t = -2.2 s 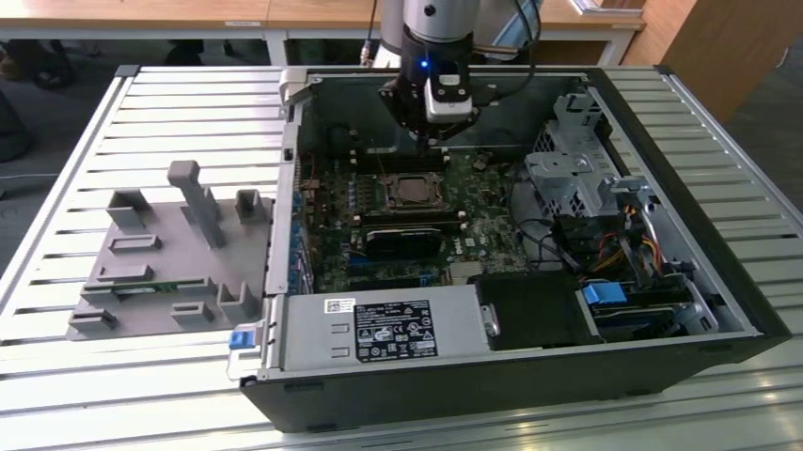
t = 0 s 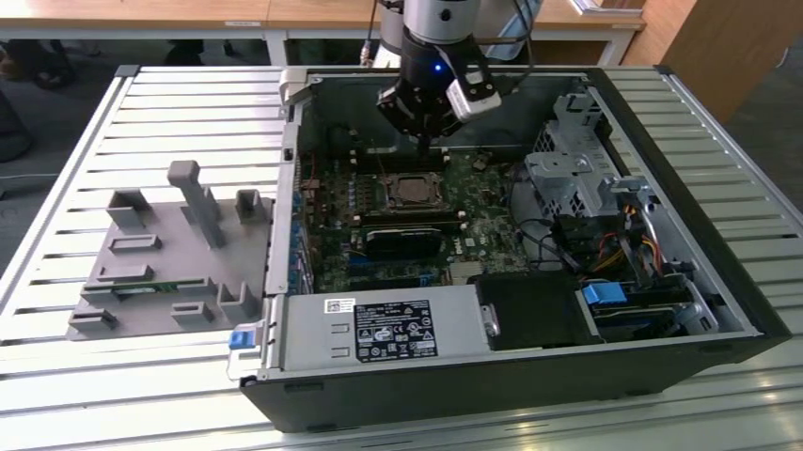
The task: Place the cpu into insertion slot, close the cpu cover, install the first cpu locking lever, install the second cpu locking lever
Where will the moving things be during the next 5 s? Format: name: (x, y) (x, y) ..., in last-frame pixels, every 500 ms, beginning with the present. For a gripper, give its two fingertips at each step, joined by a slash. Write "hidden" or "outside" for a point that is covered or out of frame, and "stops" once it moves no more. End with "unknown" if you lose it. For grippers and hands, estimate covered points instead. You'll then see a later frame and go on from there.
gripper: (425, 174)/(425, 174) (425, 174)/(424, 174) (414, 176)/(414, 176) (409, 177)/(409, 177) (400, 179)/(400, 179) (388, 181)/(387, 181) (379, 182)/(379, 182) (373, 181)/(372, 181) (369, 178)/(369, 178) stops

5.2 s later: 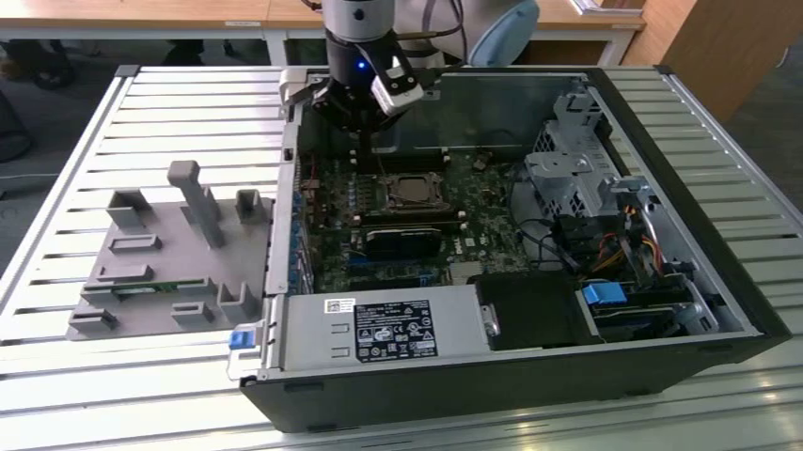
metal CPU locking lever: (381, 164) (382, 163) (387, 163) (399, 165) (406, 165) stops
gripper: (367, 171)/(367, 171) (369, 170)/(369, 170) (379, 169)/(379, 169) (393, 168)/(393, 168) (399, 167)/(399, 167) (399, 167)/(399, 167) (401, 170)/(400, 170) (404, 172)/(404, 172) (408, 173)/(407, 173) stops

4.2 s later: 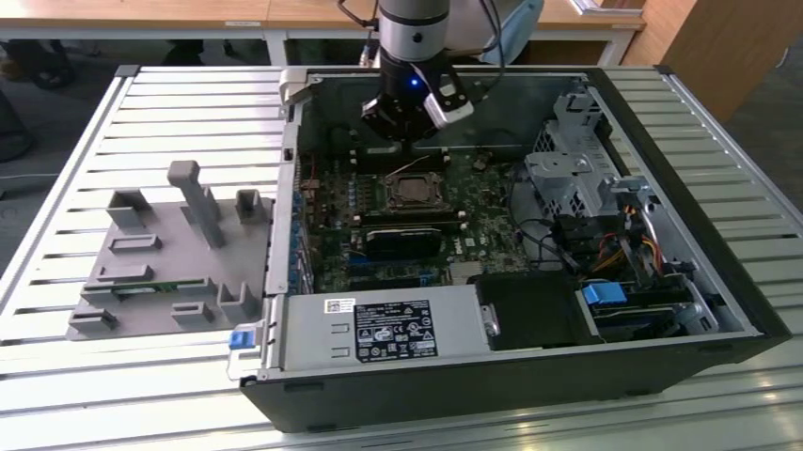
gripper: (409, 174)/(408, 174) (411, 176)/(410, 176) (413, 176)/(412, 176) (415, 176)/(414, 176) (417, 176)/(416, 176) (420, 177)/(420, 177) (423, 178)/(422, 178) stops

